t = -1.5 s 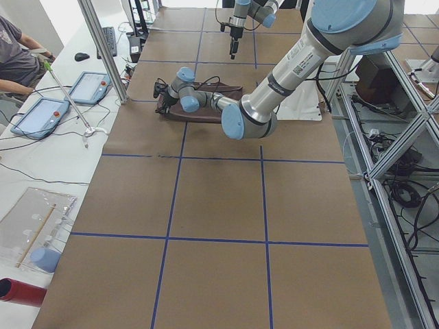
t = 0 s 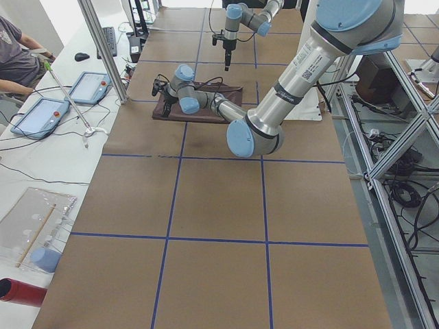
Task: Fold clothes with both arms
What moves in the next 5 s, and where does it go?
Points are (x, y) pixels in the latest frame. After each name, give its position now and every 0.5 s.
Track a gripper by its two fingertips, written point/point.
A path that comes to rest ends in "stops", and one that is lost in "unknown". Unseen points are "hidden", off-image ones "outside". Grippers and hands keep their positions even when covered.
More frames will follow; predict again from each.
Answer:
robot's right gripper: (227, 77)/(227, 69) (232, 89)/(232, 79) (235, 93)/(234, 82) (236, 93)/(235, 82) (234, 91)/(234, 80) (234, 90)/(233, 79) (234, 90)/(234, 79) (233, 89)/(232, 78) (230, 85)/(230, 73) (227, 75)/(227, 63) (217, 77)/(216, 66)

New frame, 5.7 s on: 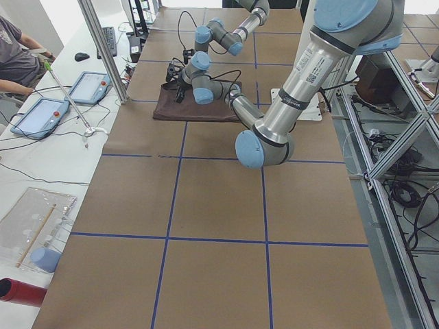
robot's left gripper: (175, 102)/(178, 87) (177, 101)/(181, 87) (178, 101)/(181, 86) (178, 100)/(181, 85) (178, 100)/(181, 85) (178, 99)/(181, 84) (178, 99)/(182, 84) (194, 108)/(194, 93) (221, 120)/(217, 106) (241, 122)/(235, 109) (243, 122)/(237, 111)
robot's right gripper: (201, 82)/(200, 71) (199, 84)/(198, 73) (199, 86)/(198, 75) (199, 86)/(198, 76) (198, 85)/(197, 74) (195, 78)/(194, 68) (190, 76)/(190, 66) (200, 72)/(200, 63) (215, 69)/(216, 62) stops

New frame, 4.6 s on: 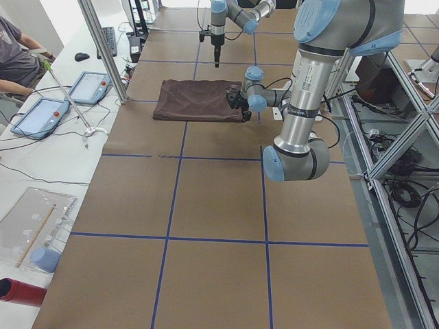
robot's left gripper: (242, 122)/(237, 110) (242, 123)/(237, 112) (240, 122)/(237, 115) (238, 116)/(238, 116) (237, 115)/(237, 114) stops
robot's right gripper: (217, 68)/(218, 61) (217, 68)/(218, 61) (217, 68)/(218, 61) (218, 68)/(218, 61) (221, 74)/(225, 67) (228, 84)/(235, 78) (232, 88)/(240, 82) (232, 89)/(240, 83) stops

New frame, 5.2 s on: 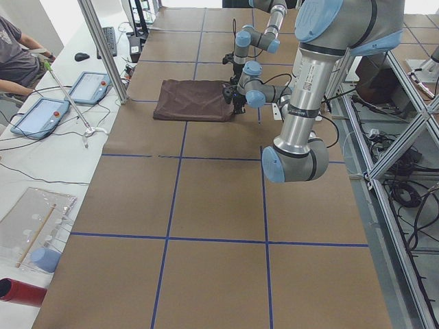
dark brown cloth: (197, 101) (197, 100) (200, 99) (211, 98) (211, 99) (208, 100) (205, 101) stops
robot's left gripper: (234, 114)/(234, 113) (234, 114)/(234, 113) (235, 111)/(235, 111) (248, 102)/(248, 102) (260, 96)/(259, 95) (232, 97)/(232, 97) (202, 109)/(202, 108) (181, 113)/(180, 101) (173, 116)/(173, 102) (153, 143)/(160, 127) (147, 156)/(155, 139)
robot's right gripper: (235, 90)/(239, 86) (236, 89)/(236, 88) (234, 87)/(235, 87) (242, 78)/(243, 78) (247, 75)/(248, 75) (224, 73)/(225, 72) (200, 81)/(201, 80) (181, 82)/(186, 77) (177, 69)/(184, 63) (185, 33)/(188, 28) (198, 18)/(200, 14)

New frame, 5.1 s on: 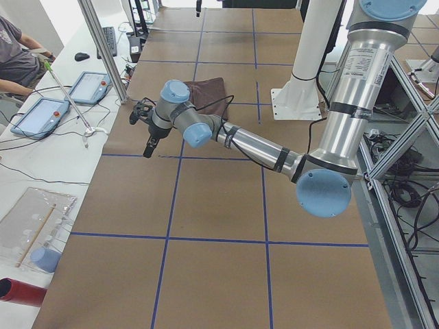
robot's left gripper: (146, 157)/(154, 140) (146, 186)/(160, 171) (171, 224)/(185, 204) (186, 231)/(198, 210) (187, 231)/(199, 209) (186, 230)/(198, 208) (187, 231)/(198, 209) (189, 230)/(194, 207) (189, 235)/(193, 211) (189, 240)/(193, 216) (189, 240)/(193, 216)
robot's right gripper: (199, 18)/(200, 13) (203, 14)/(204, 9) (214, 7)/(215, 3) (224, 5)/(224, 1) (218, 5)/outside (218, 6)/(220, 2) stops

